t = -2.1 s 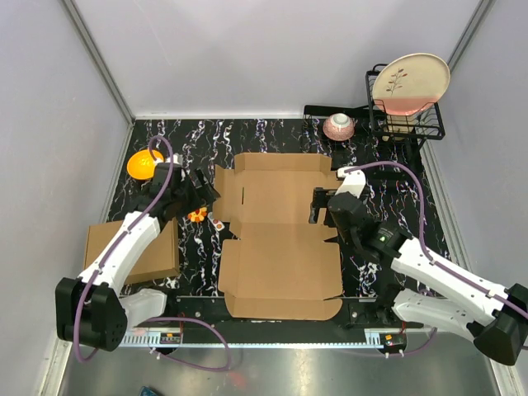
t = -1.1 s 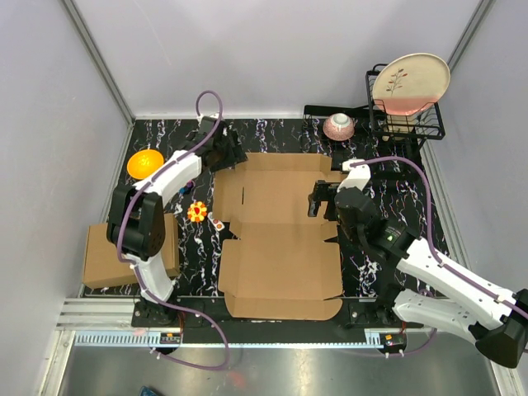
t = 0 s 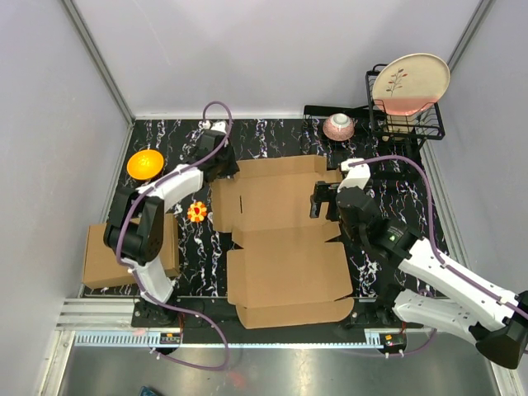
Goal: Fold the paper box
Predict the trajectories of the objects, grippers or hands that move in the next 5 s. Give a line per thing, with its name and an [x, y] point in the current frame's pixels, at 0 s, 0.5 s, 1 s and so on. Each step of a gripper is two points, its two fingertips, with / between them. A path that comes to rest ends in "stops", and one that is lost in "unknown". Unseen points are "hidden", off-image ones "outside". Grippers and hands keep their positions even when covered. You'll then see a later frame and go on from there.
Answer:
unfolded brown cardboard box: [284, 240] [285, 242] [287, 244] [285, 240] [280, 233] [273, 238] [268, 253] [274, 266] [276, 269] [278, 272] [280, 275]
left gripper: [234, 173]/[229, 166] [235, 181]/[230, 177] [239, 183]/[234, 179] [239, 177]/[234, 173] [235, 170]/[230, 166] [237, 171]/[232, 167] [243, 182]/[238, 178] [245, 193]/[240, 189] [249, 195]/[244, 191] [252, 196]/[247, 192] [253, 197]/[248, 193]
right gripper: [314, 217]/[329, 220] [312, 213]/[327, 216] [309, 214]/[324, 217] [310, 230]/[326, 233] [313, 251]/[328, 254] [307, 256]/[322, 259] [299, 239]/[316, 242] [296, 209]/[312, 207] [286, 207]/[299, 201] [280, 204]/[291, 198] [282, 201]/[290, 196]

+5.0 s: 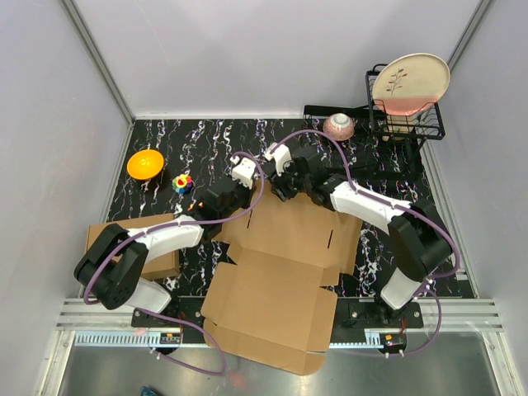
unfolded brown cardboard box: [280, 275] [279, 276] [278, 278] [276, 277] [269, 271] [266, 269] [266, 262] [266, 256] [272, 270] [277, 264] [279, 258]
left gripper: [253, 197]/[248, 193] [253, 198]/[248, 194] [254, 198]/[249, 194] [254, 196]/[248, 192] [252, 190]/[245, 184] [235, 206]/[227, 201] [231, 202]/[221, 192] [228, 197]/[217, 181] [229, 195]/[220, 179] [229, 201]/[228, 185] [229, 210]/[233, 193]
right gripper: [282, 200]/[290, 196] [285, 200]/[290, 197] [285, 202]/[290, 199] [287, 203]/[292, 200] [295, 203]/[300, 200] [299, 211]/[304, 208] [296, 205]/[302, 205] [292, 199]/[298, 201] [287, 205]/[294, 208] [283, 198]/[289, 202] [281, 191]/[287, 196]

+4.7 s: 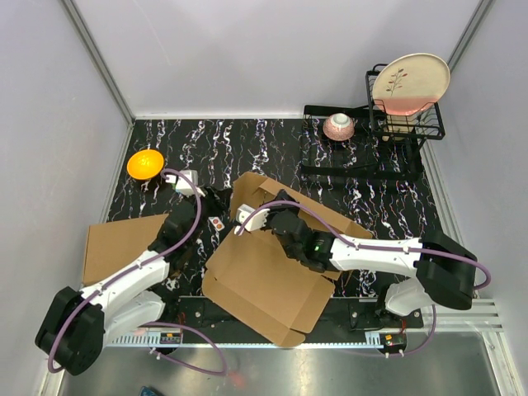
left gripper: [229, 206]/[230, 190] [229, 214]/[235, 196] [234, 213]/[237, 196] [231, 216]/[235, 197] [229, 226]/[233, 208] [234, 236]/[233, 221] [243, 241]/[239, 227] [246, 244]/[243, 229] [240, 241]/[243, 222] [242, 244]/[243, 227] [252, 240]/[249, 227]

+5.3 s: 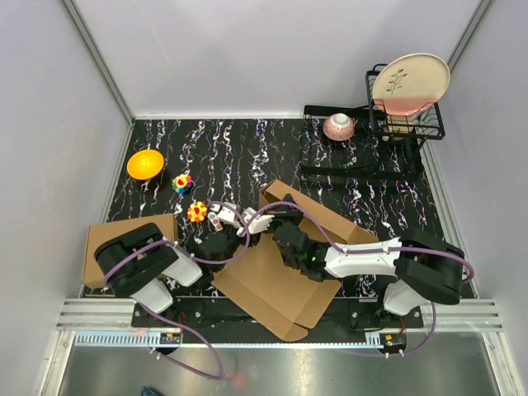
left gripper: [259, 238]/[254, 226] [266, 234]/[261, 223] [267, 218]/[262, 208] [269, 212]/[264, 203] [269, 212]/[264, 202] [269, 212]/[264, 203] [268, 212]/[263, 203] [266, 211]/[261, 202] [268, 214]/[263, 205] [269, 215]/[264, 207] [262, 213]/[256, 207]
right gripper: [288, 194]/[293, 199] [288, 194]/[293, 199] [288, 194]/[293, 199] [287, 194]/[292, 199] [287, 194]/[292, 199] [287, 194]/[292, 199] [290, 195]/[296, 199] [297, 196]/[303, 201] [308, 200]/[318, 208] [318, 203]/[332, 214] [327, 200]/[340, 208]

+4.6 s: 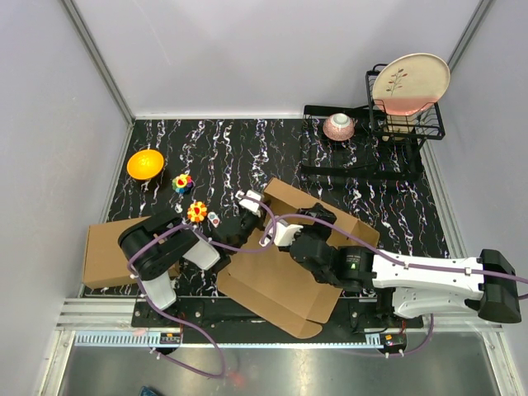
unfolded brown cardboard box: [294, 257] [288, 256] [285, 255] [285, 255] [281, 254] [277, 247] [280, 242] [282, 245] stops
left gripper: [269, 215]/[264, 207] [259, 212]/[253, 207] [255, 211]/[249, 207] [256, 212]/[250, 208] [253, 215]/[247, 211] [243, 210]/[237, 207] [243, 205]/[237, 203] [248, 205]/[241, 204] [248, 204]/[242, 202] stops
right gripper: [318, 204]/[332, 215] [331, 198]/[344, 206] [313, 198]/[322, 203] [289, 207]/[297, 209] [289, 210]/[297, 211] [312, 201]/[321, 205] [323, 212]/[332, 215] [317, 207]/[326, 210] [321, 213]/[329, 217] [324, 220]/[333, 223] [327, 226]/[335, 230]

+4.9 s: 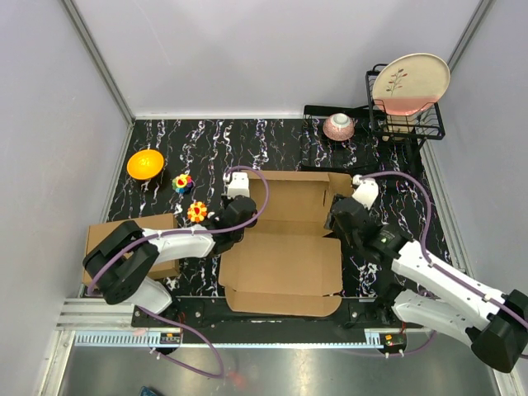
right gripper: [328, 225]/[336, 229] [323, 235]/[332, 239] [320, 233]/[328, 236] [318, 231]/[325, 233] [317, 232]/[324, 234] [327, 219]/[335, 224] [332, 214]/[341, 219] [339, 217]/[347, 221] [341, 217]/[349, 221] [327, 212]/[339, 221] [322, 215]/[334, 228]

